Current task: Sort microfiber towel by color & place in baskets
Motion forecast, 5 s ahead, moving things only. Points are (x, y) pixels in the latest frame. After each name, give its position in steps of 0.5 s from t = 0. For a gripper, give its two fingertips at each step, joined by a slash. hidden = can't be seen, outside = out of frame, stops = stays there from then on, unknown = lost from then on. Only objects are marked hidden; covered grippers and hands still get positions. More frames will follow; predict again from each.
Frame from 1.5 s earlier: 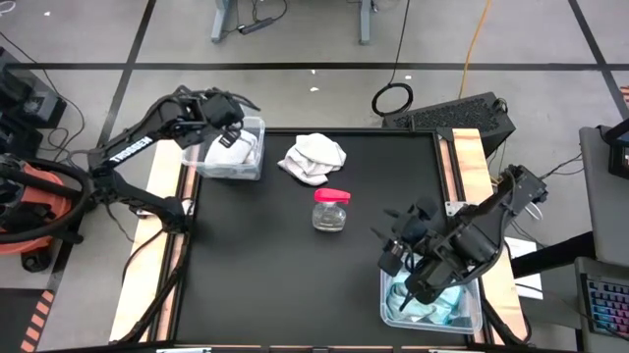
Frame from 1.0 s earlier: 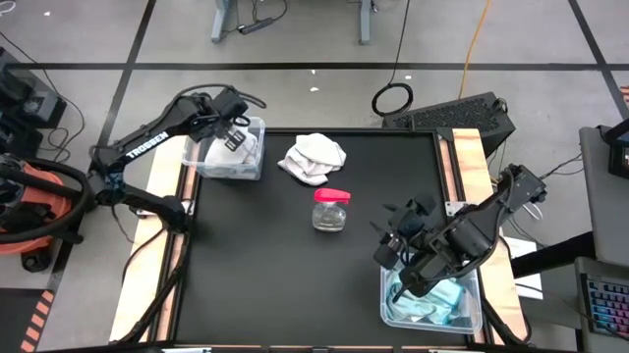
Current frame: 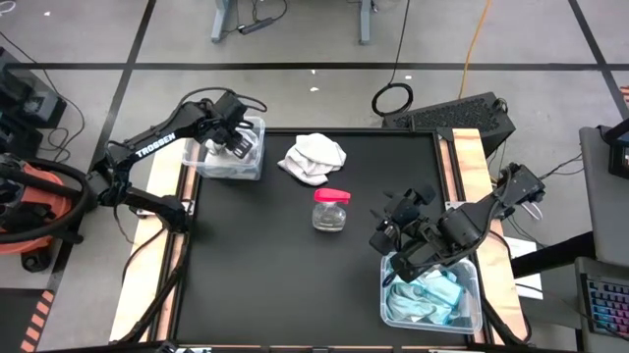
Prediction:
robot's left gripper: (228, 135)/(235, 140) (229, 135)/(237, 141) (231, 134)/(240, 141) (225, 140)/(237, 148) (251, 130)/(260, 138) (277, 124)/(284, 136) (282, 135)/(286, 149) (296, 158)/(298, 173) (287, 136)/(288, 153) (288, 155)/(289, 171) (297, 136)/(299, 152)
robot's right gripper: (372, 207)/(384, 192) (372, 207)/(385, 192) (372, 209)/(385, 194) (373, 206)/(386, 191) (369, 198)/(382, 183) (371, 183)/(385, 168) (358, 176)/(372, 162) (349, 171)/(361, 155) (333, 172)/(343, 155) (324, 156)/(334, 139) (330, 156)/(339, 139)

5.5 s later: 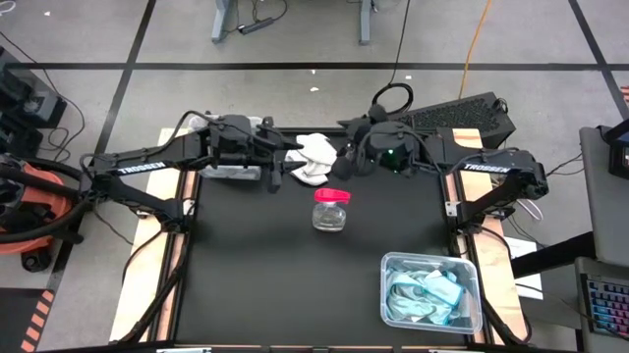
white microfiber towel: (313, 158) (313, 158) (313, 158) (313, 158) (313, 158) (313, 158) (313, 159) (315, 159) (320, 157) (328, 147) (347, 150)
robot's left gripper: (303, 148)/(306, 164) (298, 121)/(305, 136) (294, 162)/(302, 174) (310, 136)/(320, 148) (297, 160)/(305, 172) (292, 186)/(299, 199) (293, 194)/(299, 208) (292, 197)/(296, 212) (293, 192)/(296, 207) (295, 180)/(299, 195) (289, 171)/(292, 186)
robot's right gripper: (326, 138)/(337, 122) (333, 139)/(342, 124) (312, 140)/(315, 124) (335, 148)/(340, 135) (326, 163)/(330, 152) (312, 158)/(317, 147) (315, 168)/(321, 158) (324, 167)/(325, 165) (329, 161)/(329, 161) (335, 141)/(335, 141) (360, 138)/(360, 138)

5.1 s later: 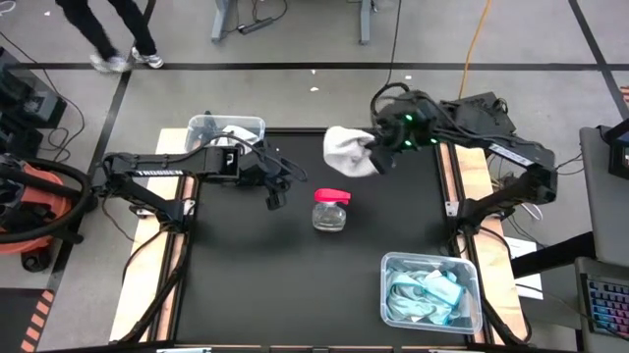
white microfiber towel: (352, 151) (386, 195) (403, 246) (418, 283) (396, 264) (360, 215) (327, 177) (310, 164) (307, 156) (300, 145) (270, 130)
robot's left gripper: (288, 168)/(292, 183) (290, 158)/(295, 173) (288, 135)/(294, 151) (285, 145)/(290, 160) (287, 154)/(290, 171) (297, 157)/(296, 177) (301, 147)/(297, 180) (307, 151)/(305, 182) (307, 154)/(307, 168) (298, 140)/(298, 142) (251, 128)/(252, 129)
robot's right gripper: (365, 144)/(365, 144) (399, 185)/(399, 185) (415, 230)/(415, 230) (436, 274)/(436, 274) (417, 260)/(417, 260) (381, 213)/(381, 213) (347, 167)/(347, 167) (311, 156)/(311, 156) (309, 155)/(309, 154) (312, 164)/(316, 150) (318, 164)/(325, 144)

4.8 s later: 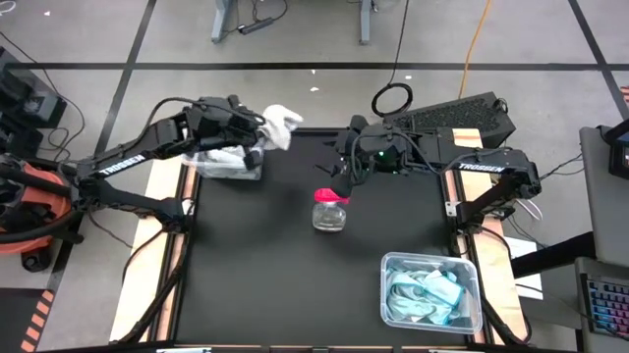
white microfiber towel: (278, 126) (258, 135) (237, 144) (233, 146) (232, 146) (230, 148) (230, 150) (230, 149) (229, 147) stops
robot's left gripper: (272, 128)/(273, 130) (229, 134)/(230, 135) (219, 147)/(220, 148) (215, 147)/(216, 148) (221, 141)/(222, 142) (224, 149)/(225, 150) (226, 155)/(228, 156) (226, 154)/(228, 154) (221, 147)/(232, 152) (216, 143)/(228, 148) (204, 132)/(214, 141)
robot's right gripper: (316, 164)/(323, 144) (322, 165)/(327, 147) (325, 166)/(330, 148) (326, 165)/(331, 148) (326, 164)/(331, 148) (329, 169)/(334, 153) (331, 170)/(336, 154) (331, 170)/(336, 154) (331, 170)/(335, 153) (330, 158)/(335, 142) (350, 135)/(357, 119)

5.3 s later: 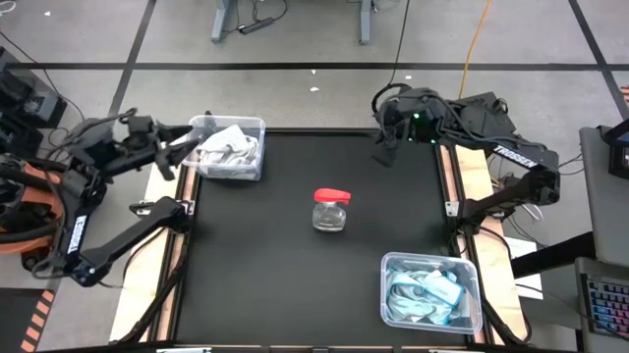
robot's left gripper: (195, 128)/(201, 140) (184, 134)/(189, 149) (190, 147)/(195, 160) (190, 153)/(196, 167) (199, 162)/(204, 173) (211, 161)/(216, 170) (212, 157)/(217, 165) (221, 157)/(225, 163) (228, 161)/(232, 167) stops
robot's right gripper: (365, 132)/(372, 117) (375, 125)/(383, 110) (380, 127)/(387, 112) (390, 133)/(396, 117) (392, 154)/(398, 143) (397, 160)/(405, 152) (404, 164)/(412, 159) stops

